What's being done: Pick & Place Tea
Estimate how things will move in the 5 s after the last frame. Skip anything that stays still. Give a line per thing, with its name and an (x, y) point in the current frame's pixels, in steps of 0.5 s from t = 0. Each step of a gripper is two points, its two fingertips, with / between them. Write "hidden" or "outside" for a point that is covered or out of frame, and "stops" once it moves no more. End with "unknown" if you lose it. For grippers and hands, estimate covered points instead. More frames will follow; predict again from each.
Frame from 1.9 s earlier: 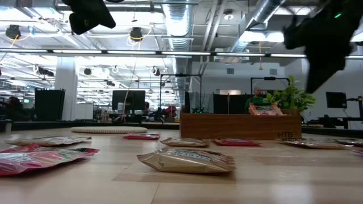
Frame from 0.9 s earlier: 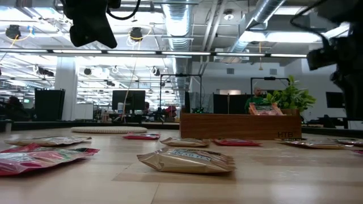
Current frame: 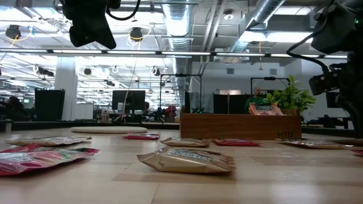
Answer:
tan tea packet: (355, 142) (356, 136) (323, 98) (273, 48) (243, 41) (240, 66) (235, 95) (234, 106) (234, 110) (234, 117) (234, 122)
robot's left gripper: (116, 46)/(116, 46) (117, 45)/(117, 45) (131, 31)/(131, 31) outside (205, 6)/outside (199, 21)/(203, 8) (155, 35)/(160, 28) (147, 48)/(152, 41) stops
robot's right gripper: outside outside (349, 90)/(349, 90) (274, 41)/(274, 41) (252, 39)/(252, 39) (245, 59)/(245, 59) (241, 87)/(241, 86) (240, 97)/(240, 97) (240, 100)/(241, 99) (240, 89)/(242, 87) (300, 69)/(294, 71)

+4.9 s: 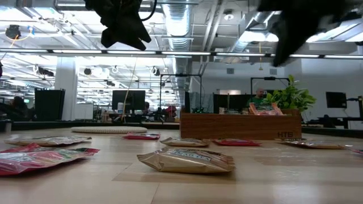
tan tea packet: (314, 144) (314, 144) (314, 144) (312, 144) (306, 142) (311, 134) (303, 119) (270, 109) (237, 99) (234, 107) (234, 109)
robot's right gripper: (274, 67)/(272, 67) (313, 107)/(308, 107) (307, 129)/(300, 125) (301, 142)/(296, 137) (304, 148)/(300, 145) (308, 148)/(308, 148) (302, 96)/(302, 96) (244, 69)/(244, 69) (232, 86)/(232, 86) (235, 98)/(235, 98) (235, 100)/(235, 100)

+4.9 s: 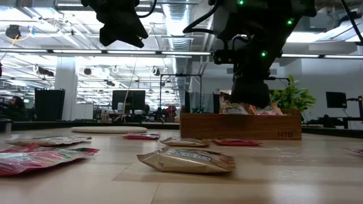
tan tea packet: (234, 108) (234, 111) (234, 114) (234, 115) (234, 116) hidden hidden hidden hidden hidden hidden
robot's left gripper: (144, 45)/(148, 37) (144, 45)/(148, 37) (144, 45)/(148, 37) (146, 43)/(150, 34) (149, 40)/(152, 31) (150, 39)/(154, 30) (150, 38)/(153, 28) (141, 35)/(144, 24) (105, 56)/(105, 49) (90, 63)/(86, 58) (85, 59)/(79, 54)
robot's right gripper: (235, 99)/(235, 99) (235, 101)/(235, 101) (235, 104)/(235, 104) (236, 104)/(236, 104) (236, 105)/(236, 103) (237, 108)/(238, 99) (231, 54)/(232, 44) (256, 51)/(250, 48) outside/(211, 12) (200, 66)/(199, 78) (213, 134)/(215, 136)

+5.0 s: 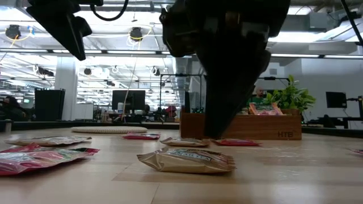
tan tea packet: (187, 161) (187, 161) (184, 160) (206, 133) (227, 107) (237, 89) (231, 82) (238, 78) (242, 89) (239, 104) (236, 105)
robot's left gripper: (85, 59)/(79, 54) (89, 56)/(83, 50) (91, 55)/(85, 49) (91, 55)/(85, 49) (91, 55)/(85, 49) (91, 55)/(85, 49) (93, 53)/(87, 47) (91, 50)/(85, 43) (104, 43)/(100, 34) (106, 41)/(104, 31) (107, 39)/(106, 29)
robot's right gripper: (213, 134)/(215, 136) (216, 135)/(217, 136) (228, 171)/(228, 166) (253, 173)/(253, 172) (256, 131)/(256, 131) (241, 37)/(241, 37) (220, 45)/(220, 45) (250, 60)/(250, 60) (246, 76)/(246, 76) (242, 92)/(242, 92) (240, 95)/(240, 95)

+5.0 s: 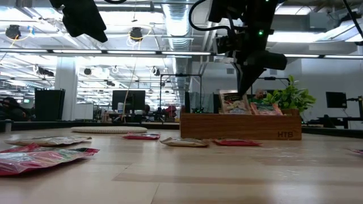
tan tea packet: (236, 105) (236, 105) (233, 124) stops
tan tea packet: (49, 141) (49, 141) (49, 141) (49, 141) (49, 141) (50, 141) (52, 141) (53, 139) (62, 138) (82, 117) (135, 72)
robot's left gripper: (107, 39)/(106, 29) (107, 39)/(106, 29) (107, 39)/(106, 29) (132, 38)/(131, 29) (75, 82)/(71, 76) (71, 107)/(63, 103) (72, 134)/(55, 134) (77, 142)/(65, 145) (72, 147)/(68, 148) (83, 113)/(83, 113) (147, 34)/(147, 34)
robot's right gripper: (240, 95)/(240, 95) (240, 95)/(240, 95) (241, 96)/(239, 94) (260, 68)/(257, 68) (284, 20)/(281, 24) (282, 27)/(279, 29) (281, 26)/(278, 28) (281, 24)/(278, 27) (280, 23)/(277, 26) (274, 18)/(272, 22) outside

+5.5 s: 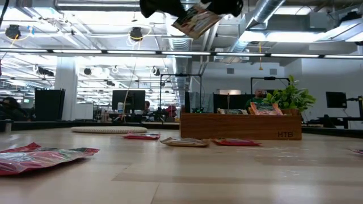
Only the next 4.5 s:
tan tea packet: (197, 21) (197, 25) (197, 30) (196, 34) (195, 36) (199, 42) (216, 67) (223, 79) (231, 92) (234, 101)
robot's left gripper: (185, 15)/(185, 15) (185, 23)/(185, 23) (186, 23)/(186, 23) (187, 22)/(187, 22) (190, 20)/(190, 20) (189, 21)/(190, 19) (168, 35)/(170, 32) (127, 81)/(129, 82) (128, 81)/(130, 83) (130, 80)/(132, 82)
robot's right gripper: (203, 2)/(203, 16) (193, 11)/(193, 25) (194, 16)/(194, 24) (196, 20)/(196, 22) (200, 25)/(200, 25) (199, 26)/(199, 26) (220, 50)/(220, 50) (228, 80)/(228, 80) (237, 80)/(237, 80) (238, 88)/(238, 88)

